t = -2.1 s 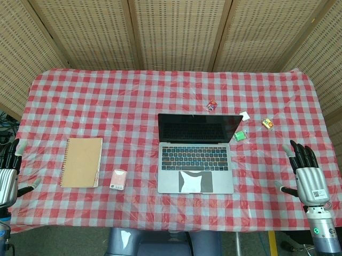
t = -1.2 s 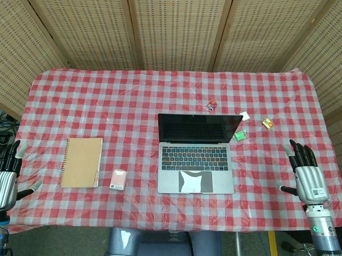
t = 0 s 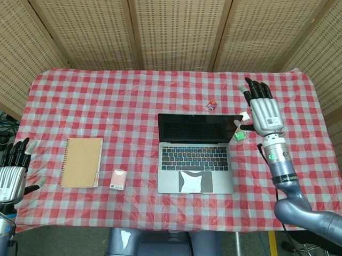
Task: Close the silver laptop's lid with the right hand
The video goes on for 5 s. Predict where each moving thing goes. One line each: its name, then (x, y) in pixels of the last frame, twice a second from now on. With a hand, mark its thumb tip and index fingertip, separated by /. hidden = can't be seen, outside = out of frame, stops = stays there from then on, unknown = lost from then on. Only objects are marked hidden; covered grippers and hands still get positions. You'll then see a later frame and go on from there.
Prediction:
silver laptop: (197, 153) (197, 153) (197, 153) (197, 153) (197, 153) (197, 153) (197, 156) (197, 158) (197, 161) (197, 165) (197, 167)
left robot hand: (45, 178)/(36, 141) (46, 178)/(38, 140) (48, 179)/(40, 141) (49, 179)/(41, 141) (50, 179)/(41, 141) (51, 179)/(44, 142) (52, 180)/(46, 143) (53, 181)/(47, 143) (54, 182)/(47, 144) (54, 182)/(48, 145) (56, 182)/(50, 146)
right robot hand: (235, 121)/(238, 86) (218, 99)/(213, 84) (211, 100)/(207, 91) (208, 103)/(205, 100) (207, 106)/(204, 105) (203, 111)/(201, 110) (199, 114)/(197, 115) (198, 119)/(196, 120) (197, 125)/(195, 126) (196, 131)/(195, 133) (198, 138)/(197, 140)

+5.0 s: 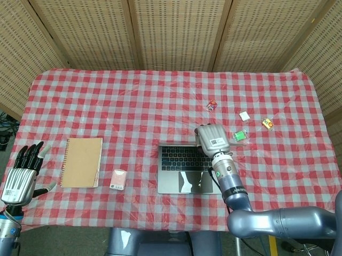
left robot hand: (56, 182)/(50, 146) (56, 183)/(51, 146) (57, 184)/(53, 146) (58, 184)/(54, 147) (58, 184)/(54, 147) (58, 184)/(54, 147) (58, 184)/(54, 148) (59, 185)/(55, 148) (60, 185)/(57, 149) stops
right robot hand: (198, 138)/(197, 140) (198, 148)/(196, 150) (196, 156)/(195, 157) (195, 162)/(194, 163) (195, 165)/(194, 166) (195, 168)/(194, 169) (197, 172)/(196, 173) (198, 173)/(197, 174) (201, 175)/(200, 177) (203, 177)/(201, 180) (203, 178)/(201, 181)

